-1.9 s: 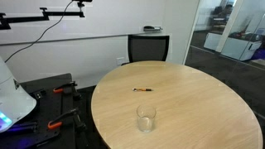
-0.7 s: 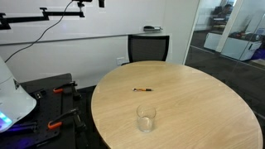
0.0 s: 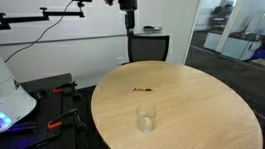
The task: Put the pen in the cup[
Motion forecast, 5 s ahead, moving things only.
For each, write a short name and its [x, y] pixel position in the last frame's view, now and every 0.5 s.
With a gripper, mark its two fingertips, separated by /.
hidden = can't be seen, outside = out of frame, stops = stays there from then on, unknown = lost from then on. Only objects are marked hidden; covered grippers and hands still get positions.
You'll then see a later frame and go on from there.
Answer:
orange and black pen: [143, 90] [143, 90] [143, 90] [143, 90] [143, 90] [143, 90] [143, 89] [143, 88] [142, 86] [142, 81] [143, 72]
gripper: [132, 39]/[130, 37] [135, 52]/[133, 50] [137, 55]/[134, 52] [140, 71]/[139, 65] [143, 80]/[142, 73] [147, 85]/[146, 78] [147, 90]/[147, 82] [147, 90]/[147, 85] [148, 88]/[148, 87] [142, 82]/[141, 81] [145, 71]/[145, 70]

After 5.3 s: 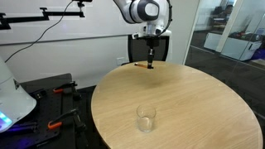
orange and black pen: [144, 66] [148, 67] [151, 68] [155, 70] [159, 72] [162, 74] [160, 74] [155, 75] [148, 80] [144, 86] [143, 95]
gripper: [150, 68]/[150, 68] [150, 69]/[150, 68] [155, 70]/[156, 70] [161, 71]/[163, 70] [165, 74]/[167, 74] [164, 75]/[166, 75] [158, 74]/[161, 73] [152, 70]/[156, 70] [146, 77]/[150, 77] [141, 77]/[145, 78] [140, 90]/[144, 91]

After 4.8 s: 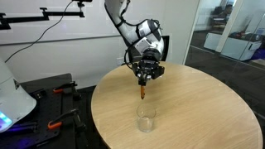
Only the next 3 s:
orange and black pen: [142, 90] [144, 99] [145, 103] [143, 116] [145, 118] stops
gripper: [140, 84]/[144, 85] [142, 95]/[146, 96] [143, 98]/[146, 99] [139, 98]/[152, 101] [140, 86]/[161, 89] [146, 64]/[168, 63] [145, 62]/[168, 61]

